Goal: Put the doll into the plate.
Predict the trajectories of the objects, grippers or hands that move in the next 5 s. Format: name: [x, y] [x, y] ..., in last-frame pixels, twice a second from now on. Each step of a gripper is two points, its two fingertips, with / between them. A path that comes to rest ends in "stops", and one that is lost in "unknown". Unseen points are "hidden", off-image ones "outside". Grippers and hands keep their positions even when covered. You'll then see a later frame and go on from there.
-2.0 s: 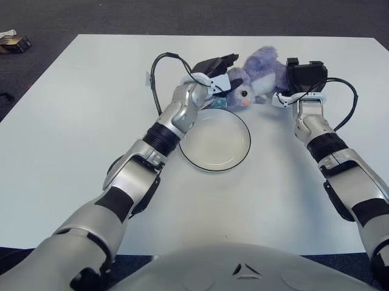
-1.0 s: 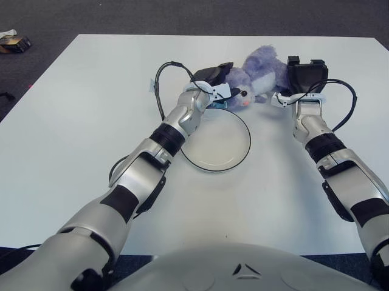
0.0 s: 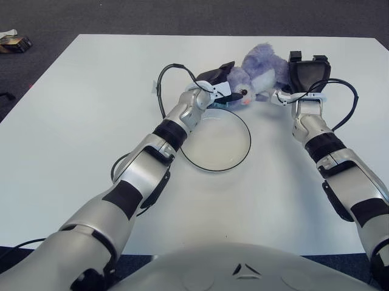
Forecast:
left gripper: [243, 96]/[236, 65] [243, 99]/[236, 65] [244, 100]/[236, 65] [243, 99]/[237, 69] [243, 99]/[235, 69] [242, 98]/[234, 69] [242, 99]/[234, 69] [242, 98]/[234, 68] [240, 97]/[231, 67] stops
right gripper: [280, 85]/[292, 59] [280, 85]/[292, 58] [280, 83]/[292, 56] [280, 82]/[292, 54] [279, 80]/[292, 53] [279, 80]/[292, 53] [278, 81]/[292, 53] [278, 82]/[292, 55] [275, 80]/[291, 58] [274, 76]/[292, 56] [279, 70]/[298, 48]

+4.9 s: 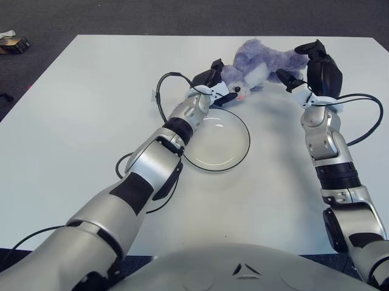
purple plush rabbit doll: [251, 73] [252, 74] [250, 74] [247, 73] [240, 65] [239, 61] [240, 56] [240, 53] [239, 50] [237, 50] [233, 57]
left gripper: [237, 95]/[228, 67] [236, 95]/[228, 67] [235, 94]/[227, 66] [232, 92]/[222, 65] [223, 83]/[213, 59] [220, 78]/[210, 55] [218, 71]/[209, 50] [214, 65]/[206, 47] [209, 61]/[203, 44] [203, 58]/[199, 42] [199, 60]/[197, 43]
right gripper: [278, 71]/[295, 50] [284, 69]/[307, 40] [306, 60]/[334, 36] [323, 59]/[346, 41] [302, 85]/[318, 72] [289, 95]/[303, 84] [284, 96]/[298, 84] [280, 93]/[293, 80] [277, 88]/[290, 75] [274, 84]/[287, 71] [275, 84]/[288, 71]

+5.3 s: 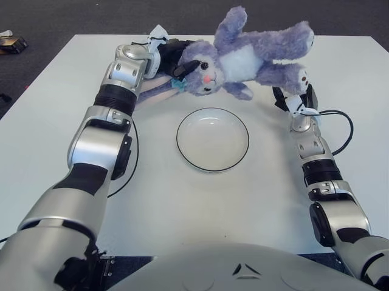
purple plush rabbit doll: [232, 64] [226, 79] [220, 87] [216, 96] [213, 102] [210, 107] [209, 114] [208, 117] [210, 120] [212, 127] [213, 129]
left gripper: [199, 62]/[198, 45] [196, 73]/[195, 57] [191, 76]/[192, 61] [186, 80]/[185, 69] [181, 83]/[182, 73] [177, 85]/[180, 74] [176, 90]/[182, 77] [177, 93]/[184, 79] [179, 95]/[186, 82] [179, 96]/[189, 88] [178, 98]/[194, 89]
right gripper: [274, 84]/[288, 70] [275, 82]/[291, 64] [275, 82]/[293, 61] [277, 80]/[295, 59] [278, 78]/[296, 58] [280, 76]/[297, 58] [281, 75]/[298, 57] stops

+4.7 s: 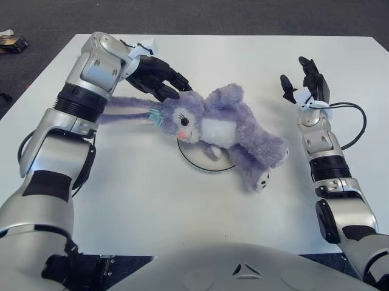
purple plush rabbit doll: [213, 130] [213, 129] [213, 129] [213, 129] [213, 129] [213, 129] [212, 131] [209, 136] [207, 145] [206, 155] [206, 157]
left gripper: [179, 97]/[191, 90] [178, 98]/[195, 90] [181, 93]/[198, 83] [182, 68]/[194, 52] [159, 28]/[173, 18] [133, 8]/[149, 2] [127, 25]/[141, 15] [133, 47]/[144, 38] [140, 65]/[147, 56] [143, 72]/[145, 62] [137, 72]/[139, 62]
right gripper: [282, 75]/[300, 58] [283, 76]/[300, 58] [283, 76]/[300, 58] [283, 76]/[300, 59] [283, 77]/[301, 60] [283, 77]/[301, 60] [286, 77]/[301, 61] [292, 77]/[300, 64] [297, 80]/[301, 71] [301, 84]/[303, 78] [301, 84]/[304, 80]

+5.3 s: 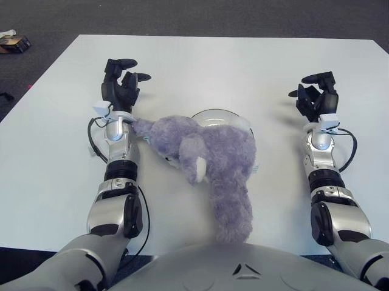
left gripper: [135, 73]/[137, 62] [141, 71]/[142, 58] [146, 69]/[146, 48] [143, 77]/[144, 29] [138, 85]/[148, 25] [136, 93]/[154, 31] [135, 101]/[158, 36] [136, 111]/[165, 43] [148, 128]/[180, 60] [153, 139]/[186, 71] [155, 146]/[185, 78]
right gripper: [300, 84]/[302, 81] [289, 87]/[292, 83] [282, 88]/[286, 84] [277, 90]/[281, 86] [272, 92]/[276, 89] [269, 94]/[274, 90] stops

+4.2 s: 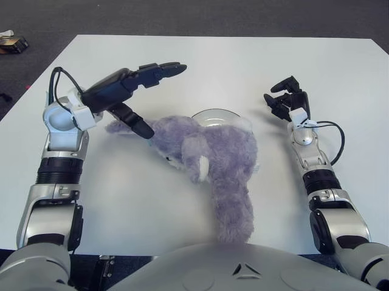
purple plush rabbit doll: [206, 158] [206, 158] [206, 158] [206, 158] [206, 158] [206, 158] [208, 158] [211, 153] [213, 152] stops
left gripper: [153, 135]/[186, 67] [154, 142]/[185, 74] [156, 149]/[185, 81] [156, 154]/[184, 89] [157, 158]/[184, 97] [157, 163]/[183, 104] [162, 159]/[186, 103] [168, 152]/[190, 97] [171, 149]/[192, 92] [173, 147]/[192, 93] [172, 149]/[190, 103]
right gripper: [264, 95]/[271, 90] [266, 95]/[273, 91] [267, 95]/[274, 91] [270, 95]/[276, 91] [273, 94]/[279, 90] [275, 93]/[282, 90] [278, 92]/[285, 89] [283, 90]/[290, 88] [287, 87]/[294, 84] [290, 85]/[296, 83] [290, 85]/[297, 84]

